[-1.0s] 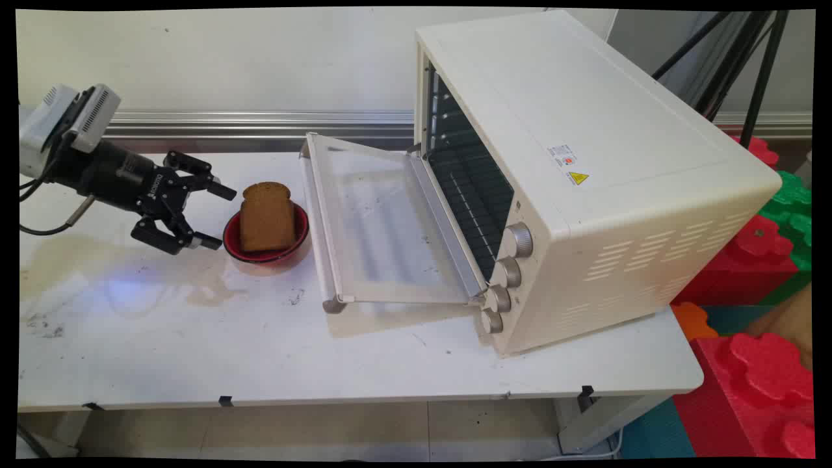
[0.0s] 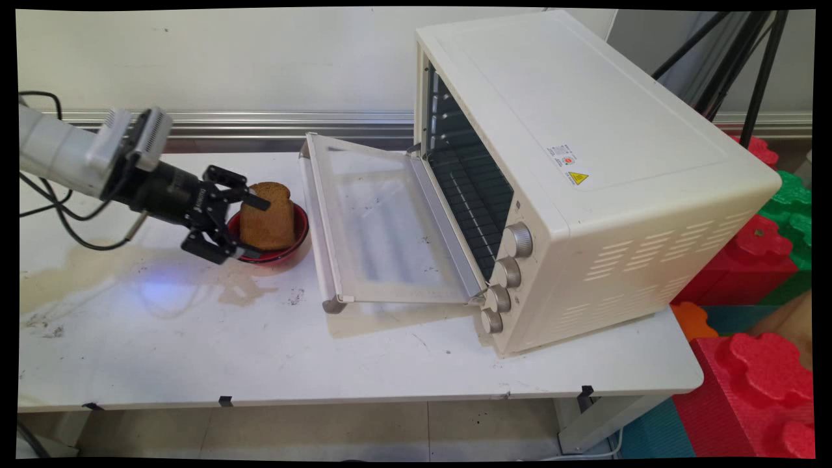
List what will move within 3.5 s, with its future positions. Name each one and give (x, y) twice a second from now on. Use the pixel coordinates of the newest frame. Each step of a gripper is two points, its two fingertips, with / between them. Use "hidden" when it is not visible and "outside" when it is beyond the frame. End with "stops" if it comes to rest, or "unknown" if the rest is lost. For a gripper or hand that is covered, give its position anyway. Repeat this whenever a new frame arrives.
glass toaster oven door: (383, 222) (383, 222) (383, 222) (383, 222) (383, 221) (387, 215) (397, 202) (410, 190)
black robot gripper: (269, 205)/(260, 255) (287, 219)/(281, 266) (301, 232)/(298, 266) (308, 237)/(306, 260) (315, 240)/(313, 253) (324, 232)/(323, 239) (348, 208)/(346, 214) (372, 188)/(371, 194)

